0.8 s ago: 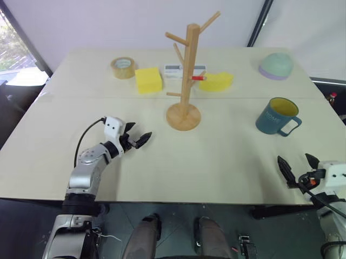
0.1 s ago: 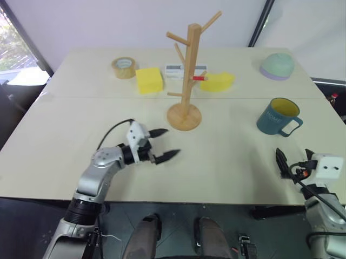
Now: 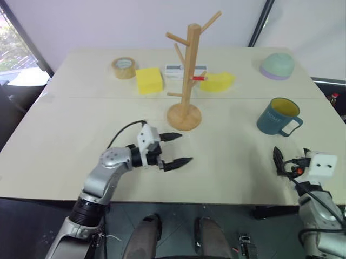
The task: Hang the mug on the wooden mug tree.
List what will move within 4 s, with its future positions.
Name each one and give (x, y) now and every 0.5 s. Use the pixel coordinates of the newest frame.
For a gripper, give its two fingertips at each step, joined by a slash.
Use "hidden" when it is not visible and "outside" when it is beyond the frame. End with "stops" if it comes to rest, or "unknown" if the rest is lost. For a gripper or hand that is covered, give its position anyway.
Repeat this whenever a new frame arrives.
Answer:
teal mug with yellow interior: (277, 116) (277, 116) (277, 116) (262, 110) (230, 103) (204, 100) (189, 99) (190, 98) (195, 96)
left gripper: (183, 135)/(193, 158) (203, 130)/(212, 158) (201, 129)/(211, 156) (188, 123)/(199, 148) (167, 113)/(180, 133) (151, 95)/(166, 116) (145, 89)/(161, 109) (144, 88)/(160, 108) (137, 87)/(155, 106)
right gripper: (275, 146)/(304, 148) (279, 134)/(302, 135) (279, 126)/(296, 126) (274, 112)/(283, 111) (247, 93)/(250, 91) (218, 86)/(220, 83) (200, 83)/(202, 80) (206, 80)/(212, 70) (223, 77)/(235, 64)

